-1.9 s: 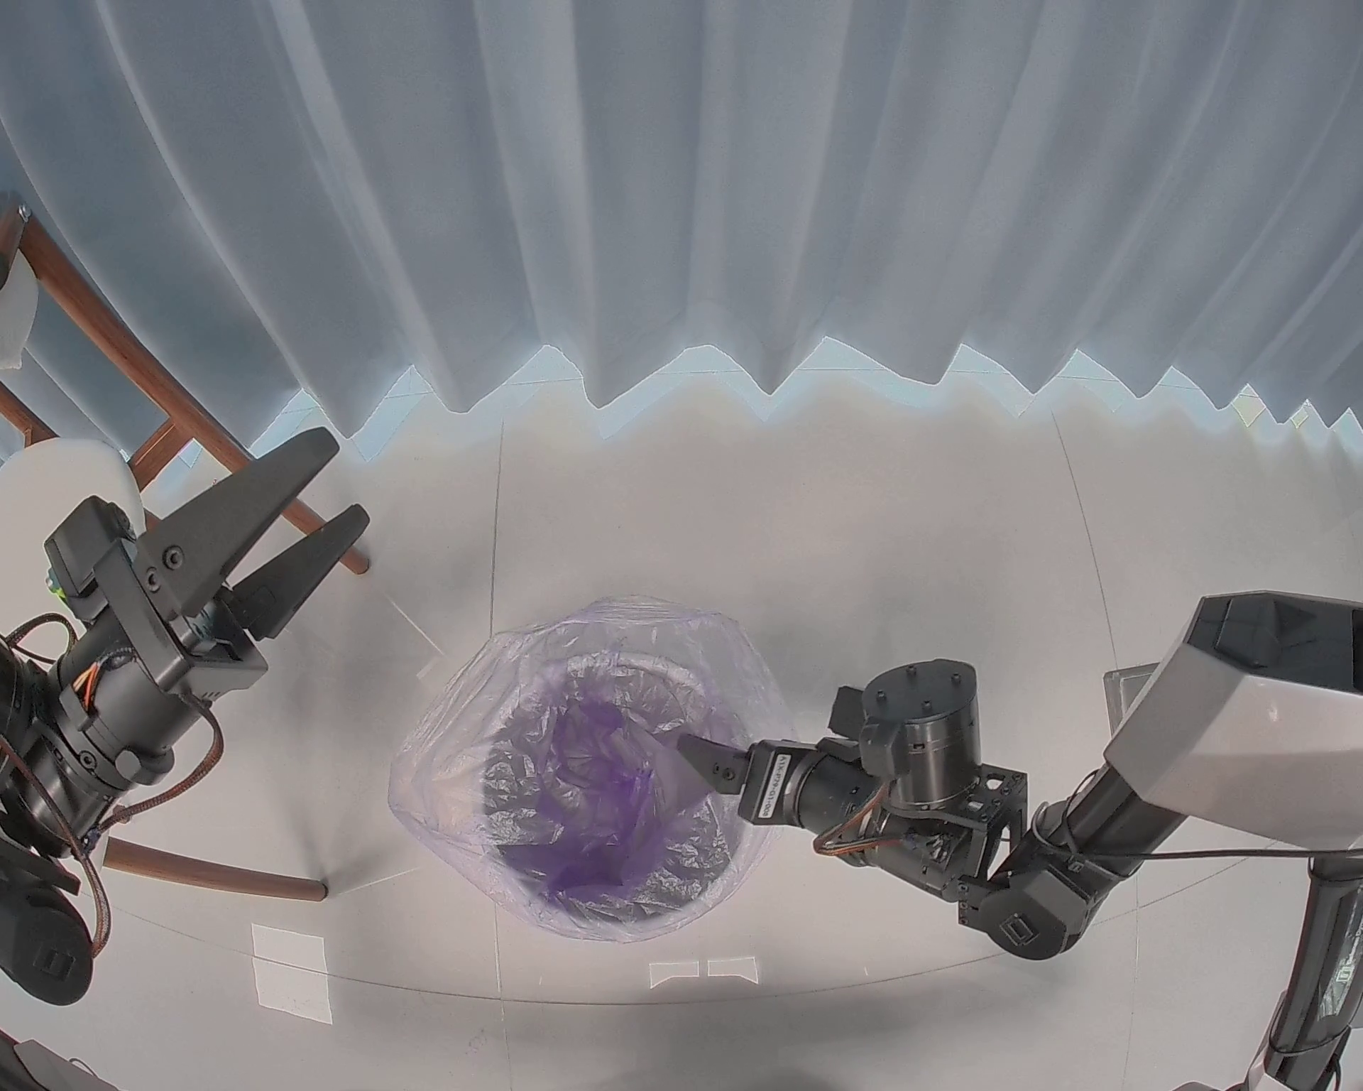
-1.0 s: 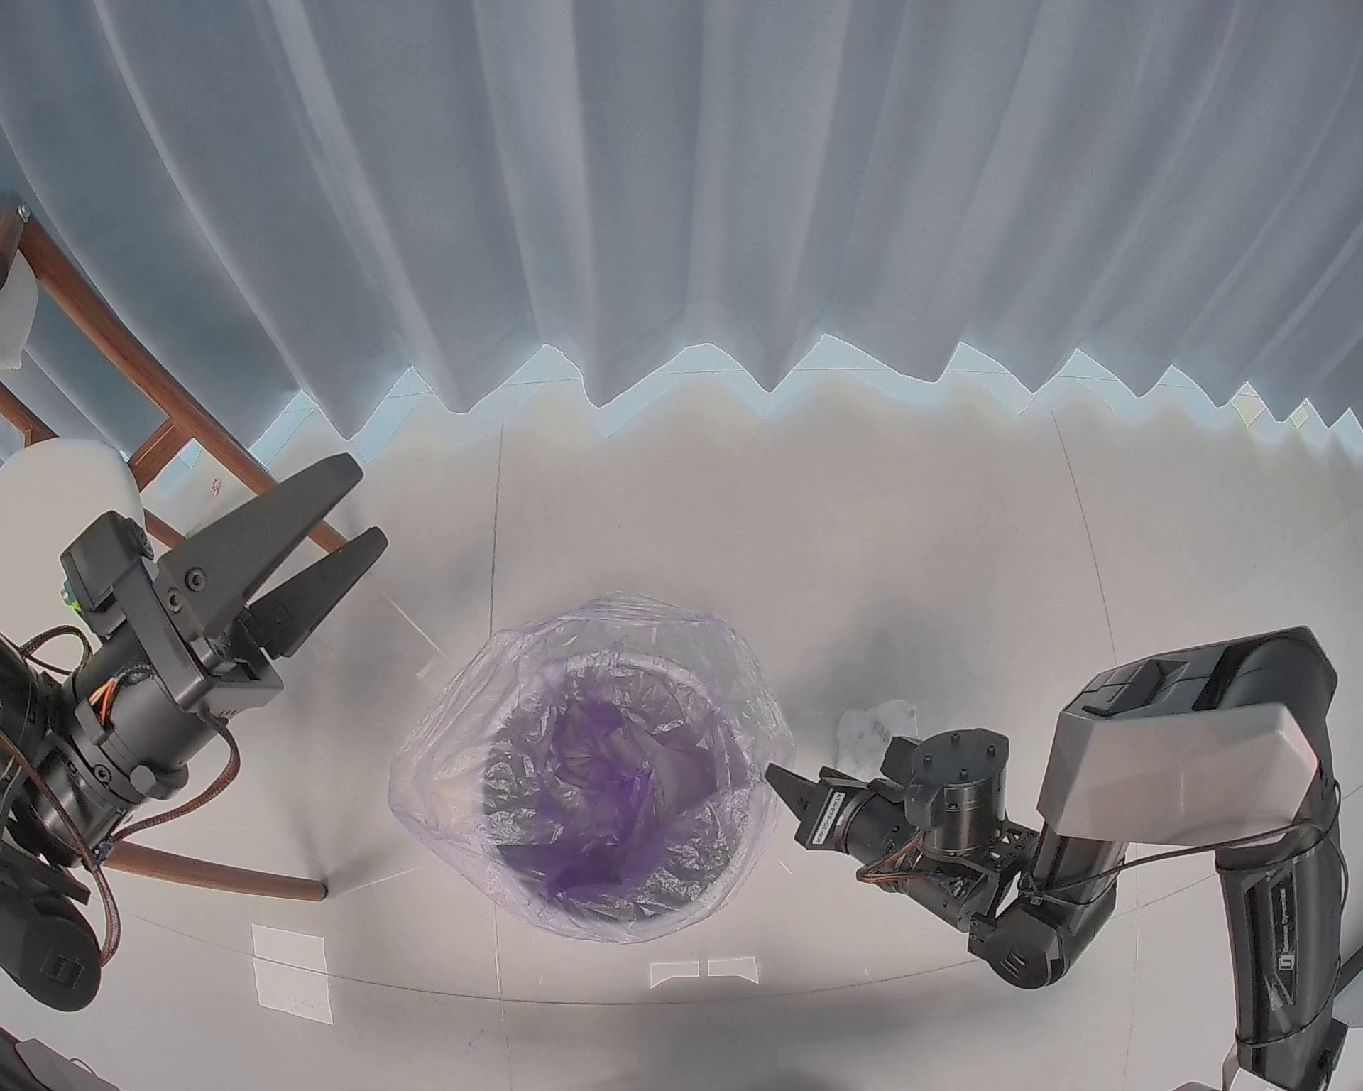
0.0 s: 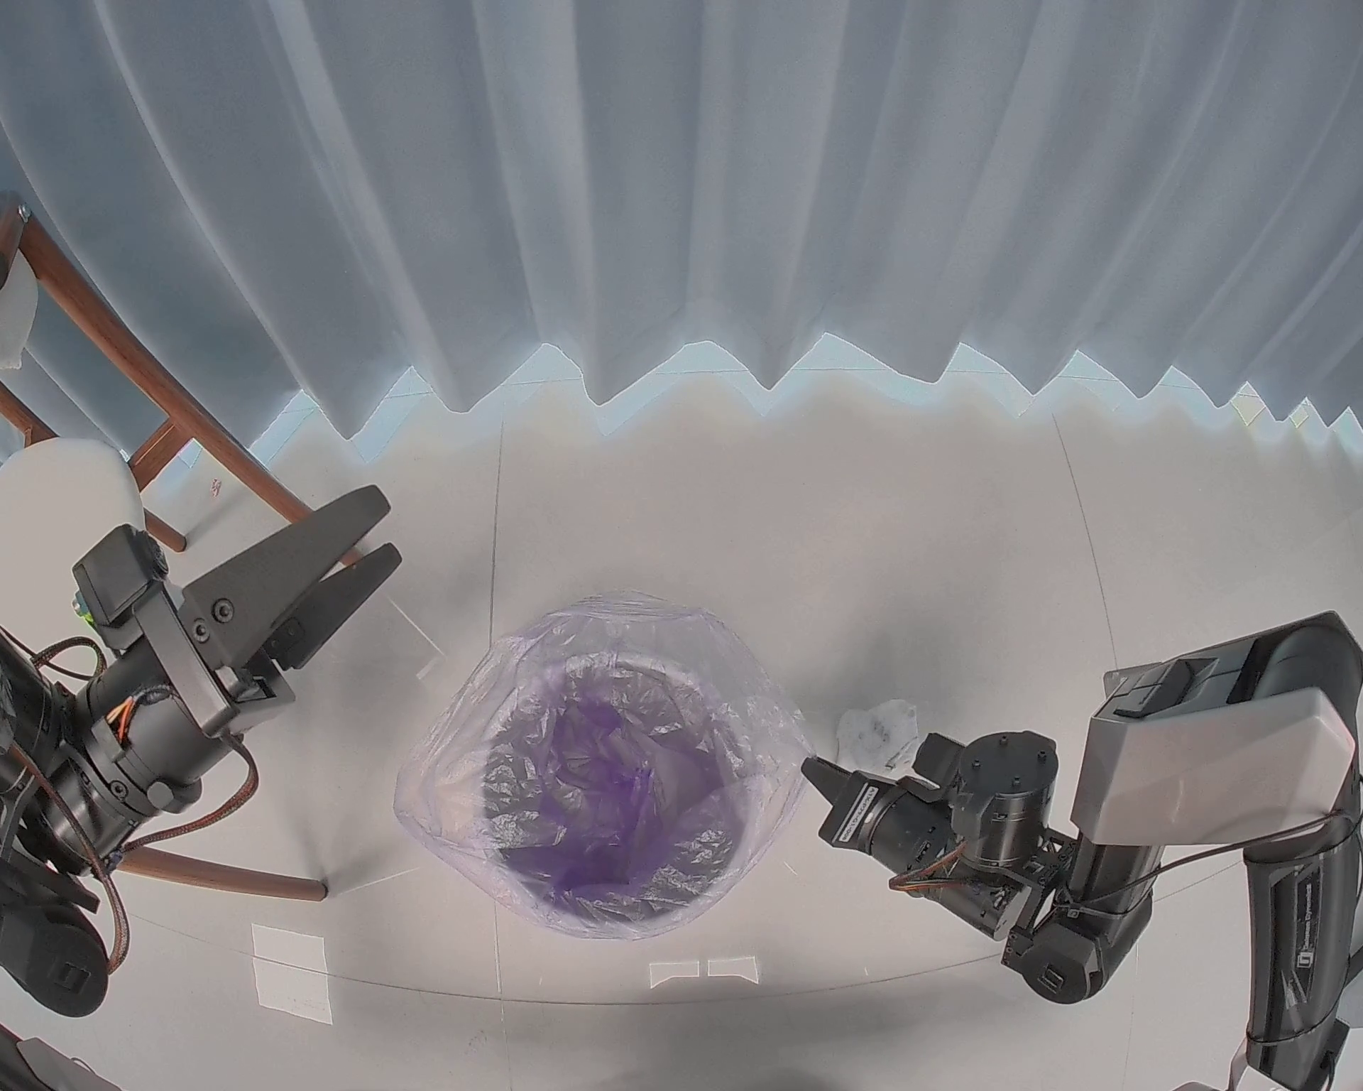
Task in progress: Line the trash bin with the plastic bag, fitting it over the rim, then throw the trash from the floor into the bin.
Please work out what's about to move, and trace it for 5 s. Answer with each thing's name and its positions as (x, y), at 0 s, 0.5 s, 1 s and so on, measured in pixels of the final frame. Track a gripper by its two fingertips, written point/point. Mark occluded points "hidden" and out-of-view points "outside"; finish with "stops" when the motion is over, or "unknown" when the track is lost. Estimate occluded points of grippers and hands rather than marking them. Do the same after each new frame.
purple plastic bag: (605, 769) (609, 773) (611, 778) (609, 775) (611, 759) (612, 719) (613, 695) (613, 695) (613, 695) (613, 734) (613, 767)
round trash bin: (613, 786) (616, 788) (618, 788) (618, 785) (619, 769) (620, 728) (620, 704) (620, 703) (620, 703) (620, 746) (620, 780)
crumpled white paper: (877, 746) (877, 746) (877, 746) (877, 743) (876, 730) (874, 699) (873, 680) (873, 680) (873, 680) (875, 712) (877, 739)
robot's left gripper: (389, 551)/(371, 505) (397, 561)/(378, 517) (405, 578)/(388, 539) (410, 583)/(392, 546) (396, 575)/(376, 529) (430, 648)/(452, 594) (383, 691)/(407, 633) (408, 687)/(427, 637) (442, 620)/(456, 583) (450, 608)/(462, 575) (463, 662)/(485, 649)
robot's right gripper: (811, 769)/(816, 770) (796, 769)/(800, 770) (790, 771)/(794, 772) (760, 764)/(823, 778) (831, 674)/(889, 732) (962, 596)/(979, 677) (942, 658)/(969, 730) (928, 685)/(963, 753) (917, 704)/(956, 769) (913, 713)/(953, 777) (910, 718)/(952, 782)

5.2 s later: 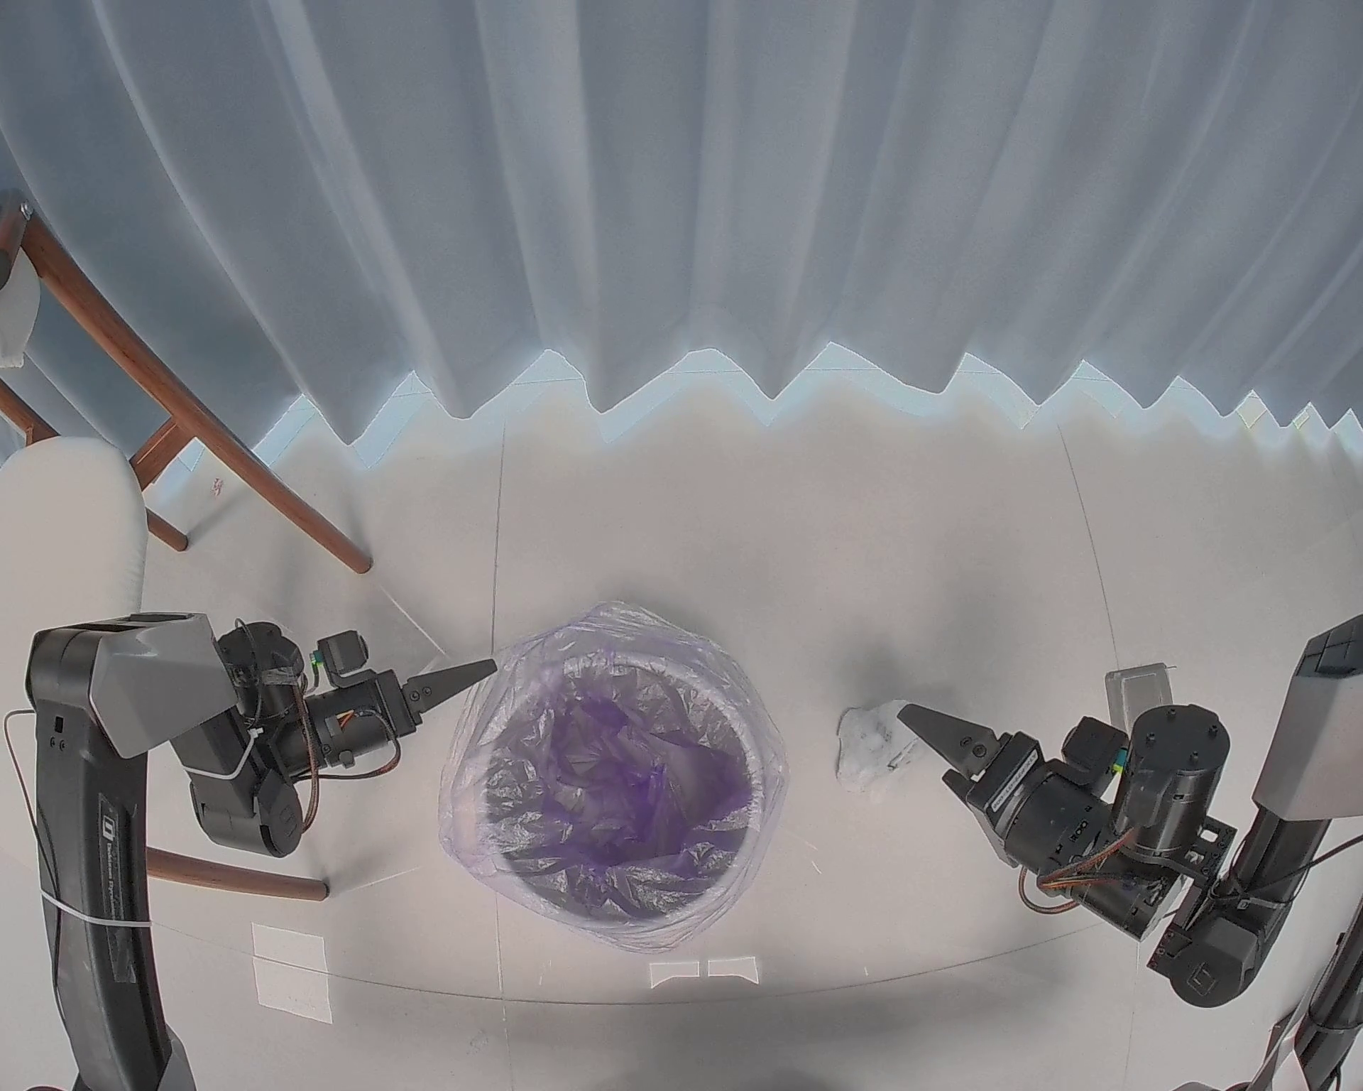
purple plastic bag: (613, 776) (613, 776) (613, 776) (613, 777) (612, 784) (611, 793) (611, 794) (611, 793) (611, 785) (611, 724) (611, 655)
round trash bin: (620, 788) (620, 788) (620, 788) (620, 788) (620, 788) (620, 788) (620, 788) (620, 788) (620, 779) (621, 715) (622, 643)
crumpled white paper: (877, 746) (877, 746) (877, 746) (877, 746) (877, 746) (877, 746) (877, 746) (877, 746) (877, 738) (875, 692) (869, 639)
robot's left gripper: (467, 677)/(489, 667) (473, 685)/(493, 677) (487, 670)/(499, 662) (499, 655)/(500, 654) (489, 665)/(490, 664) (495, 702)/(496, 700) (495, 708)/(496, 706) (458, 699)/(472, 659) (362, 560)/(367, 507) (197, 372)/(132, 302) (237, 529)/(150, 497)
robot's right gripper: (909, 721)/(951, 784) (907, 724)/(949, 786) (904, 728)/(947, 790) (901, 734)/(945, 795) (900, 737)/(944, 798) (896, 745)/(943, 805) (893, 752)/(940, 810) (892, 754)/(939, 813) (885, 769)/(935, 825) (816, 818)/(874, 864) (710, 917)/(805, 913)

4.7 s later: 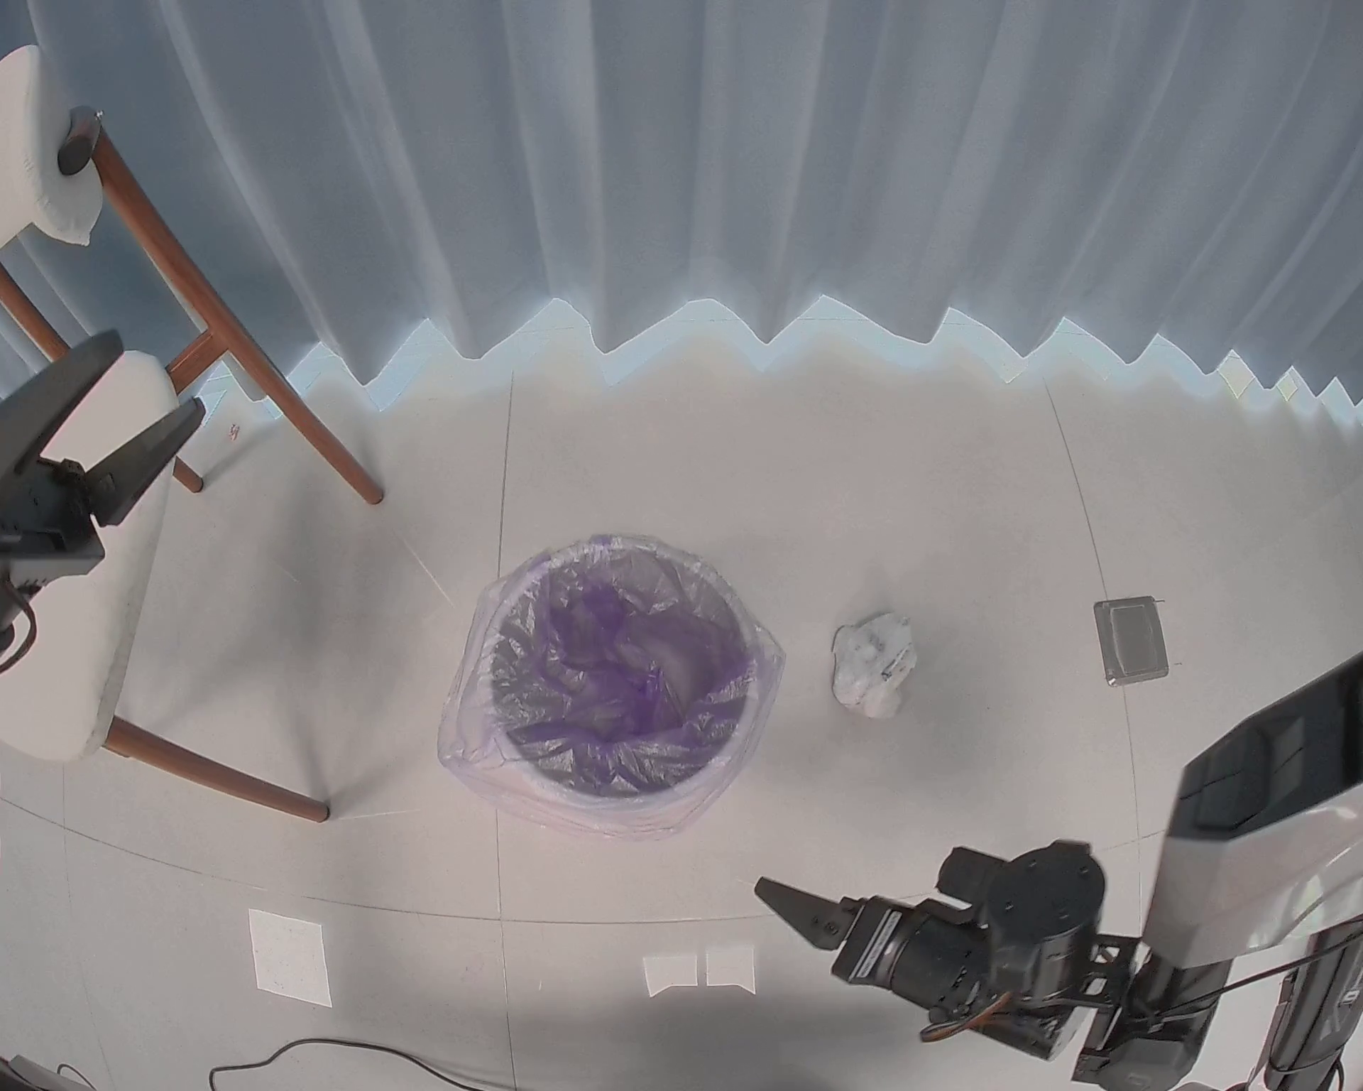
purple plastic bag: (611, 686) (611, 635) (611, 637) (611, 640) (611, 641) (610, 639) (609, 637) (611, 639) (613, 635) stops
round trash bin: (622, 675) (622, 622) stops
crumpled white paper: (873, 665) (867, 622) stops
robot's left gripper: (193, 411)/(105, 357) (275, 594)/(205, 584) (313, 638)/(258, 625) (330, 651)/(273, 641) (339, 662)/(282, 653) (343, 671)/(286, 662) (350, 676)/(300, 684) (358, 685)/(306, 695) (366, 694)/(314, 706) (373, 694)/(322, 706) (375, 685)/(330, 705)
robot's right gripper: (767, 892)/(848, 911) (673, 902)/(767, 893) (619, 844)/(704, 824) (631, 793)/(713, 773) (627, 784)/(707, 765) (620, 776)/(697, 759) (661, 775)/(666, 774) (665, 789)/(669, 789) (665, 769)/(669, 770) (665, 753)/(668, 755) (667, 753)/(670, 755)

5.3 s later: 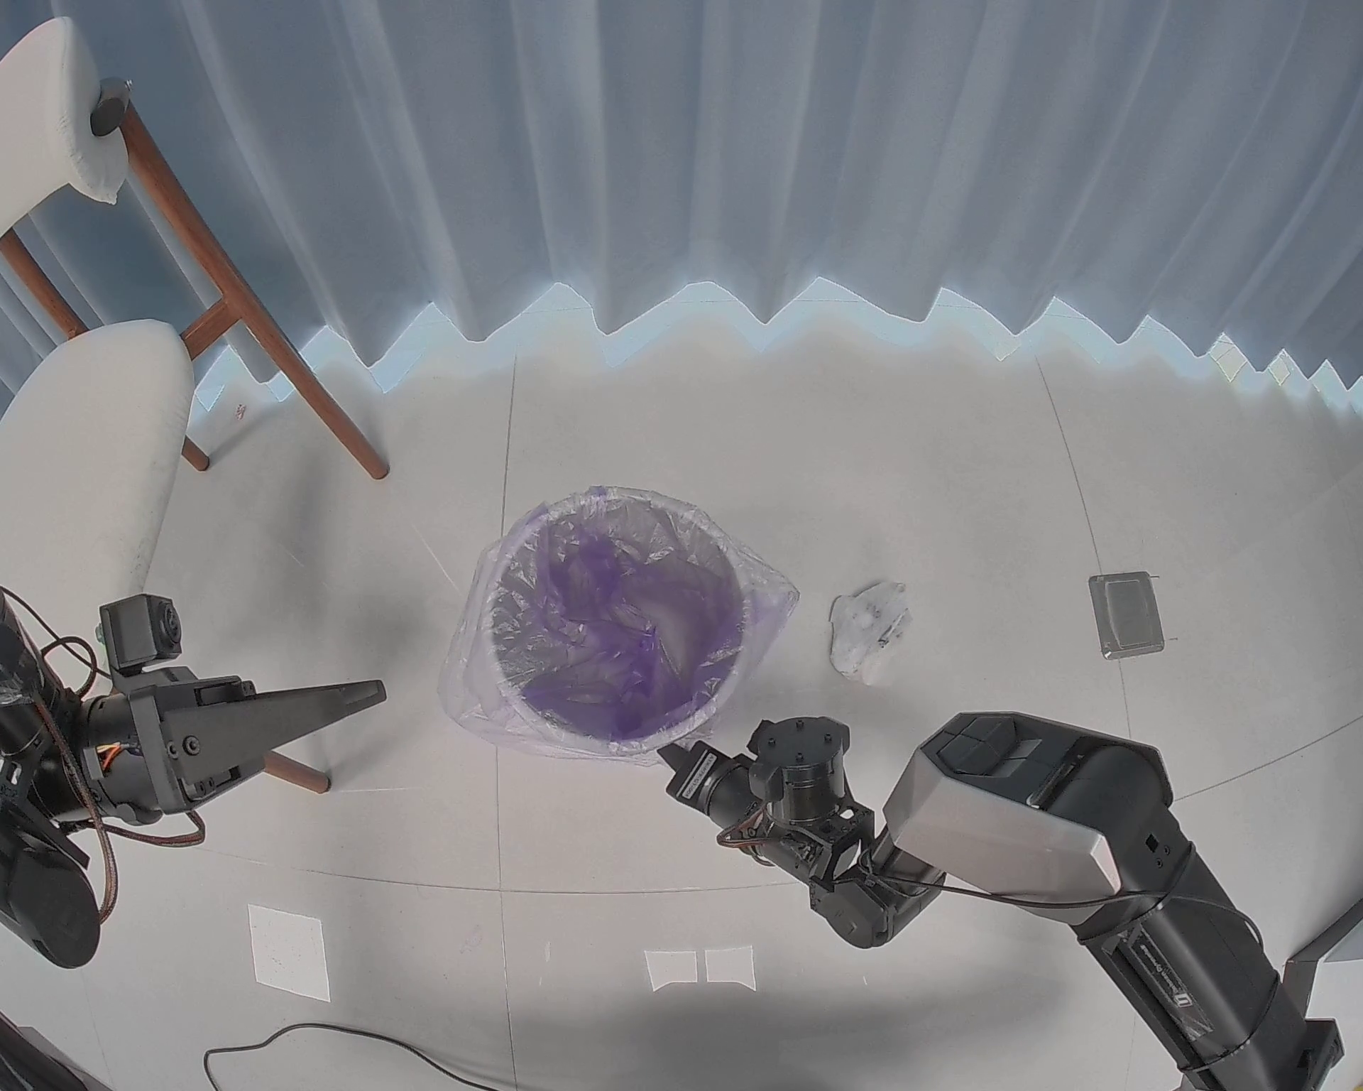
purple plastic bag: (613, 626) (613, 626) (613, 626) (613, 626) (600, 637) (547, 680) (547, 683) (547, 684) (547, 684) (547, 684) (569, 687)
round trash bin: (618, 620) (617, 619) (616, 616) (616, 616) (601, 627) (541, 672) (539, 677) (539, 678) (539, 678) (539, 678) (566, 681)
crumpled white paper: (867, 629) (867, 629) (867, 629) (869, 633) (861, 640) (820, 670) (818, 675) (816, 677) (810, 681) (836, 671) (852, 643)
robot's left gripper: (376, 687)/(331, 707) (377, 688)/(332, 708) (376, 687)/(331, 706) (367, 664)/(323, 681) (305, 595)/(261, 599) (245, 594)/(194, 606) (235, 583)/(183, 602) (234, 583)/(181, 606) (240, 591)/(183, 618) (244, 594)/(185, 624) (248, 611)/(183, 646)
robot's right gripper: (666, 750)/(669, 752) (661, 748)/(675, 756) (643, 796)/(712, 825) (783, 793)/(855, 818) (877, 609)/(952, 636) (872, 677)/(951, 676) (827, 695)/(905, 691) (805, 664)/(881, 668) (809, 681)/(845, 684) (853, 674)/(860, 676) (876, 617)/(880, 625)

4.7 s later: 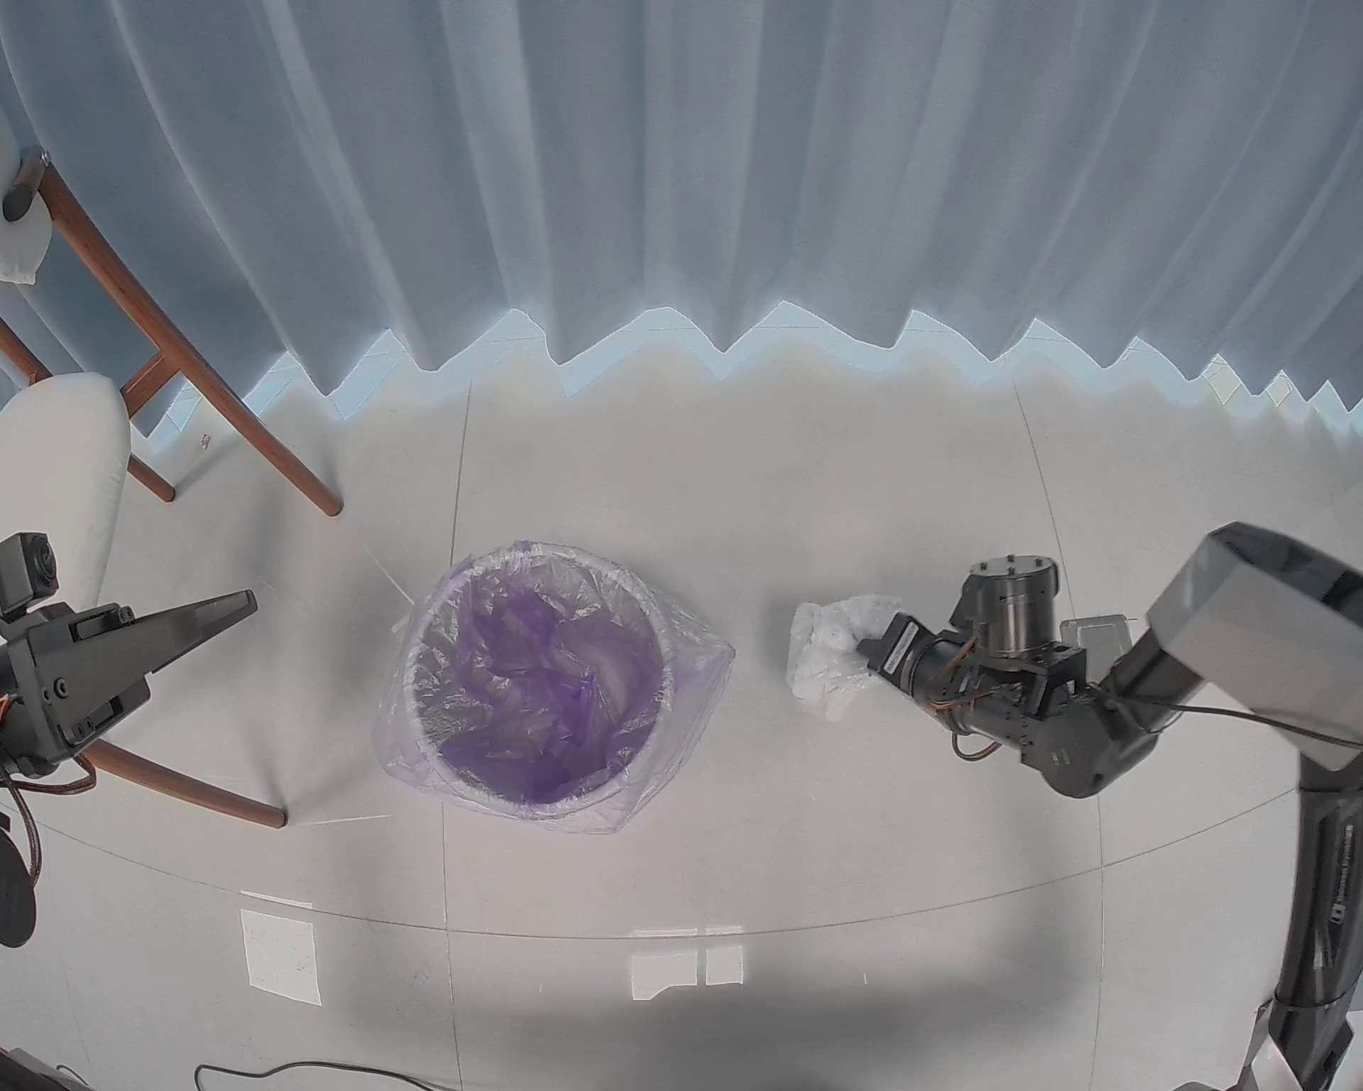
purple plastic bag: (547, 684) (584, 688) (679, 688) (693, 698) (701, 703) (701, 703) (724, 708) (715, 715) stops
round trash bin: (539, 678) (584, 684) (688, 684) (704, 693) (713, 699) (713, 699) (749, 706) (729, 713) stops
crumpled white paper: (845, 654) (856, 635) (773, 678) (776, 667) (774, 669) (776, 680) (774, 711) (756, 722) stops
robot's left gripper: (244, 597)/(184, 627) (258, 628)/(188, 670) (271, 644)/(193, 695) (287, 664)/(202, 727) (295, 676)/(207, 741) (302, 688)/(213, 756) (303, 687)/(213, 756) (303, 688)/(213, 757) (299, 687)/(208, 771) (230, 692)/(117, 865) (147, 939)/outside
robot's right gripper: (865, 649)/(871, 654) (880, 640)/(883, 647) (795, 679)/(804, 680) (806, 643)/(814, 643) (793, 669)/(801, 668) (800, 681)/(808, 680) (746, 689)/(837, 678) (726, 651)/(822, 643) (948, 530)/(1047, 531) (1219, 656)/(1294, 640) (1297, 823)/outside

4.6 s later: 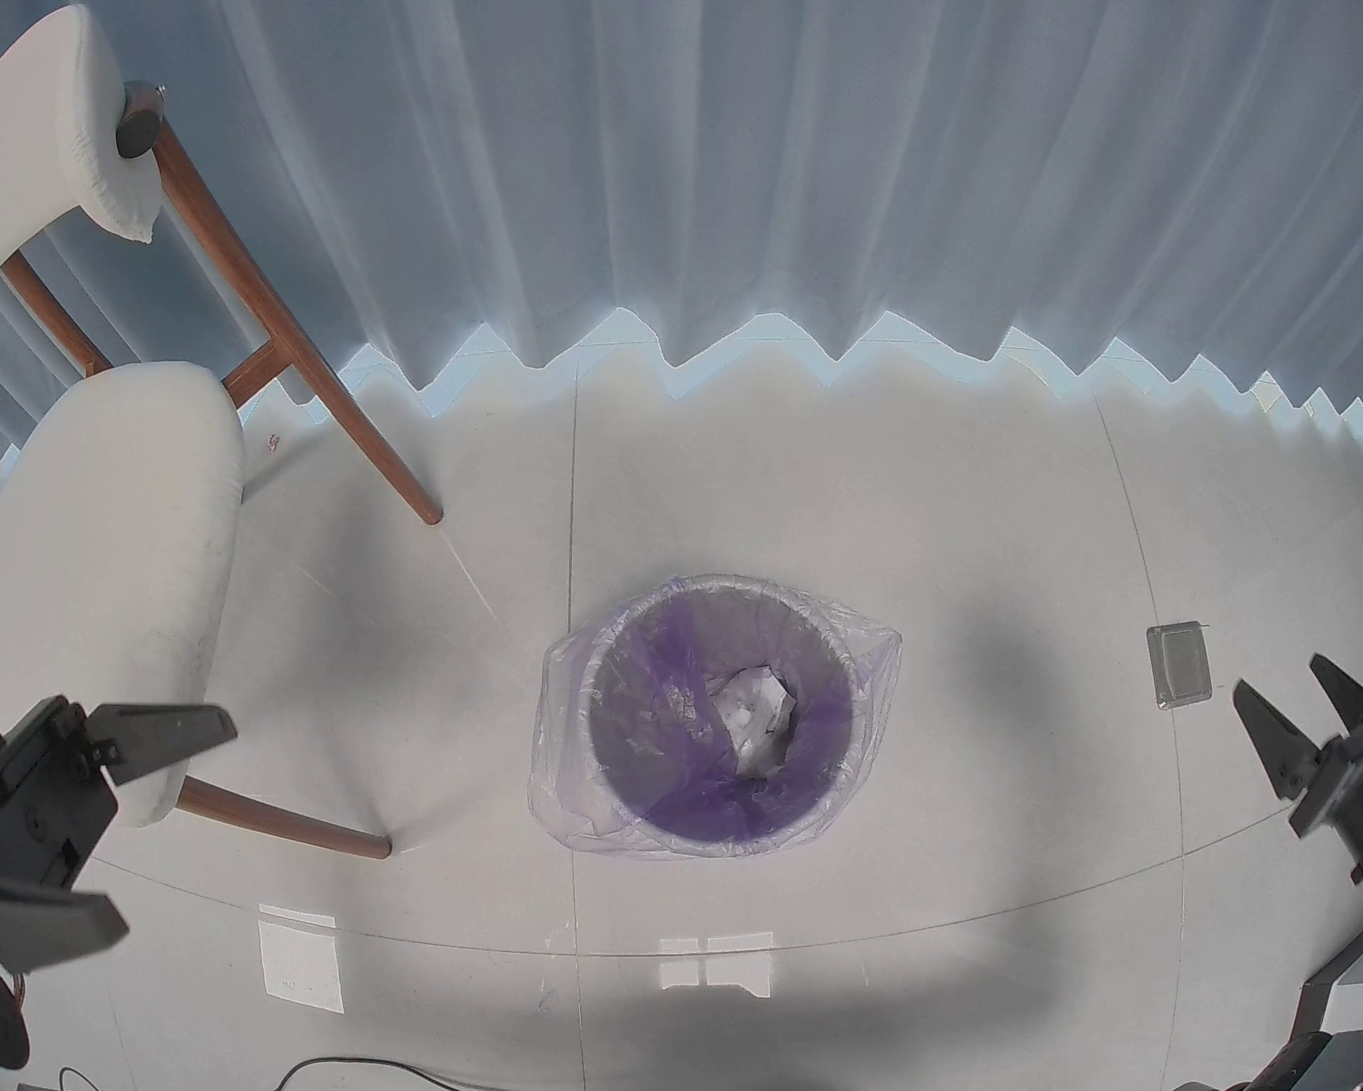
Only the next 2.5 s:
robot's left gripper: (213, 729)/(100, 925) (143, 928)/outside (69, 890)/(159, 951) (24, 904)/(114, 931) (2, 907)/(80, 913) (60, 914)/(155, 962)
robot's right gripper: (1249, 695)/(1320, 673) (1299, 842)/outside (1293, 892)/(1362, 854) stops

